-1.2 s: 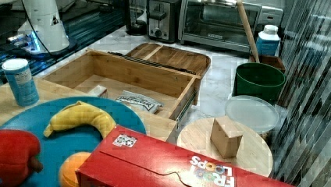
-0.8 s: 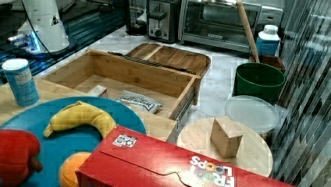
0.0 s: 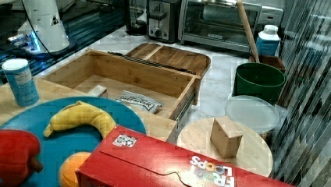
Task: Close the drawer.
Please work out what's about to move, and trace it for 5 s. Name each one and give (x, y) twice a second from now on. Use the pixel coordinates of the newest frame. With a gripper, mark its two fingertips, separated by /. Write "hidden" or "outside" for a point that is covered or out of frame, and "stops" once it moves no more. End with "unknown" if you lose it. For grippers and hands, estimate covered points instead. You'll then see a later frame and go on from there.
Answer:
wooden drawer with black handle: (127, 89) (127, 89) (127, 89) (127, 89) (127, 89) (127, 89) (123, 92) (113, 101) (100, 112) (86, 125) (83, 128)
black robot gripper: outside outside (167, 27)/(169, 27) (167, 45)/(170, 44) (164, 54)/(166, 53) (159, 61)/(161, 60) (153, 68)/(155, 67) (144, 75)/(146, 74) (137, 86)/(140, 85) (121, 101)/(124, 100) (118, 105)/(121, 104)

